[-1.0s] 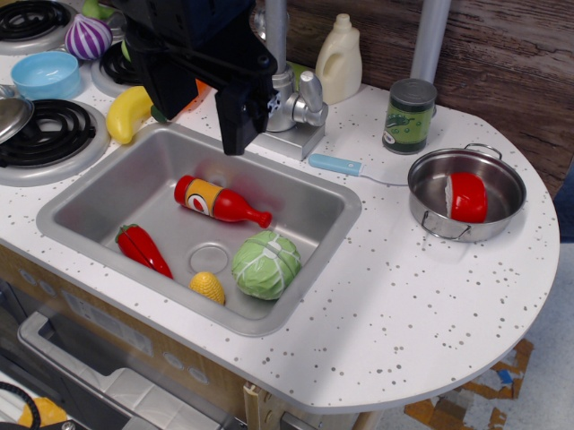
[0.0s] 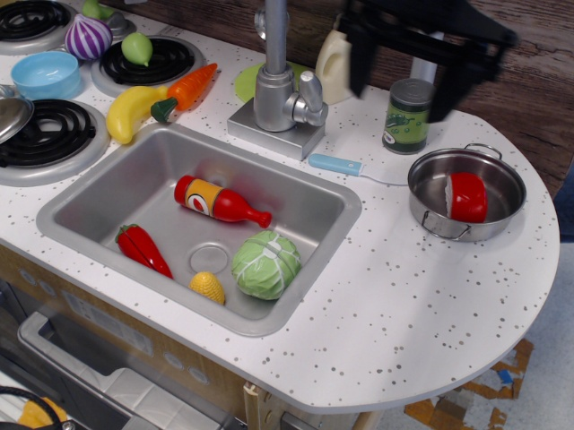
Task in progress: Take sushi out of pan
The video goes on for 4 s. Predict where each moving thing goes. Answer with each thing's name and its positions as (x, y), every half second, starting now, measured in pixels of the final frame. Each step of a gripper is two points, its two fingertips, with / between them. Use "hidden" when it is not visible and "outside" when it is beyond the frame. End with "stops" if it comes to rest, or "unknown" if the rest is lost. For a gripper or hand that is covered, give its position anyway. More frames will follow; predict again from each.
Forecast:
red and white toy sushi: (466, 198) (466, 198) (466, 198) (466, 198) (462, 201) (454, 204) (459, 173) (464, 181) (474, 288)
black robot gripper: (357, 94)/(437, 120) (407, 127)/(473, 143) (427, 155)/(489, 165) (439, 186)/(504, 194) (426, 206)/(492, 212) (428, 208)/(479, 213) (435, 172)/(484, 178) (433, 184)/(489, 189) (443, 290)/(498, 289)

